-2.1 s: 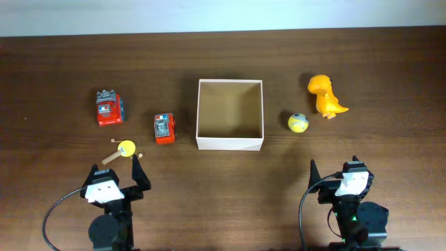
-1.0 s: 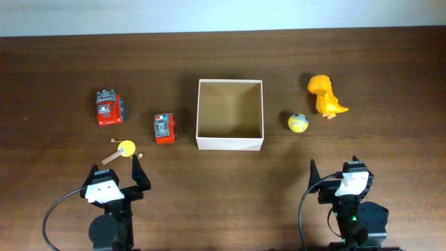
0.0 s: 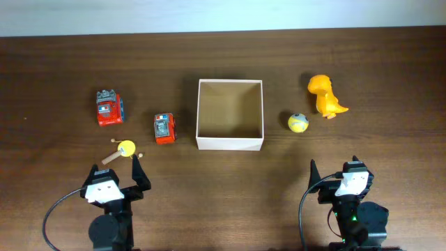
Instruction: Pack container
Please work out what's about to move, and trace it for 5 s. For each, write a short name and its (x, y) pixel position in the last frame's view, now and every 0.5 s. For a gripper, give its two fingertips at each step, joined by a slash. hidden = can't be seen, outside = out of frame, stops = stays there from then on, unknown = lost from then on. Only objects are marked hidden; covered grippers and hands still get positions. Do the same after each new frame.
robot's left gripper: (96, 165)/(133, 155) (102, 163)/(139, 156) (117, 161)/(153, 159) (109, 107)/(147, 104) (111, 76)/(148, 78) (72, 86)/(107, 66) (70, 120)/(101, 99) (71, 109)/(107, 99) (84, 115)/(116, 110) (88, 112)/(119, 103) (94, 118)/(124, 110)

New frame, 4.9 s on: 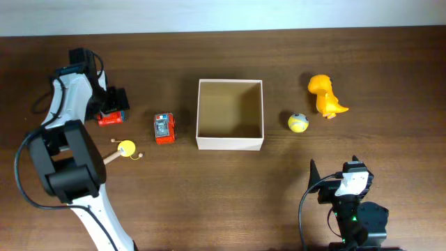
red toy fire truck with grey top: (110, 108) (109, 109) (107, 105) (100, 96) (130, 76) (203, 79) (231, 89) (243, 98) (246, 101) (249, 104) (248, 115)
robot's left gripper: (94, 118)/(124, 109) (96, 116)/(119, 110) (97, 116)/(118, 111) (89, 102)/(111, 97) (113, 79)/(136, 76) (193, 74)/(216, 78) (227, 87)/(250, 90) (230, 100)/(252, 101) (234, 96)/(256, 97) (238, 105)/(260, 107) (234, 104)/(264, 106)

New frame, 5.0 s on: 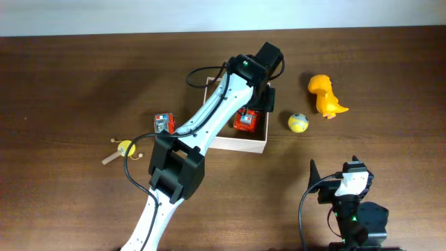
robot's left gripper: (234, 104)/(264, 106) (226, 109)/(256, 113) (209, 104)/(239, 108) (223, 108)/(235, 111) (218, 129)/(226, 132) (224, 124)/(233, 126) (242, 129)/(251, 132) (239, 124)/(248, 128) (244, 115)/(252, 119) (244, 119)/(252, 123) (229, 100)/(242, 105)

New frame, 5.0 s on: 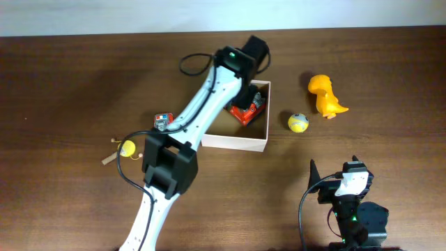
red toy fire truck with grey top: (249, 109) (249, 108) (250, 108) (254, 109) (258, 110) (253, 109) (251, 109) (249, 109) (249, 109) (247, 109) (244, 109)
white open cardboard box: (236, 114) (236, 114) (236, 114) (237, 114) (240, 114) (234, 114) (233, 114) (232, 114) (231, 114) (229, 114) (224, 113)
robot's left gripper: (229, 100)/(242, 105) (224, 97)/(236, 100) (221, 105)/(233, 109) (233, 111)/(245, 116) (233, 110)/(245, 114) (209, 103)/(221, 106) (205, 111)/(218, 113) (205, 118)/(218, 118) (205, 122)/(218, 121) (205, 126)/(218, 125) (195, 118)/(208, 117)

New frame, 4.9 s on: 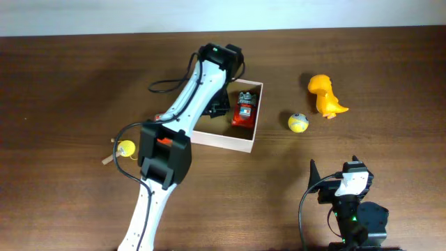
robot's left gripper: (198, 119)/(211, 118) (199, 114)/(212, 113) (210, 103)/(223, 104) (201, 86)/(216, 88) (149, 76)/(170, 72) (148, 107)/(168, 102) (153, 113)/(172, 108) (152, 124)/(172, 119) (148, 122)/(170, 120) (152, 129)/(174, 127) (158, 127)/(174, 125)

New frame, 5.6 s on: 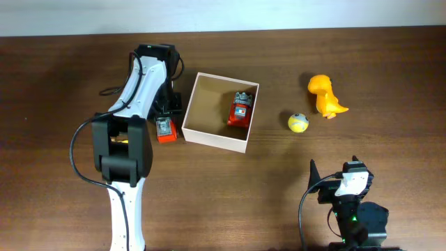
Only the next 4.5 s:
small red toy truck with ladder: (165, 128) (166, 120) (166, 114) (171, 86) (207, 87) (211, 87) (210, 95) (209, 96) stops
robot's left gripper: (159, 125)/(174, 124) (160, 117)/(173, 115) (160, 109)/(173, 108) (166, 81)/(181, 80) (203, 80)/(218, 83) (205, 81)/(220, 84) (202, 88)/(216, 91) (200, 86)/(214, 89) (199, 89)/(217, 93) (195, 95)/(216, 100)

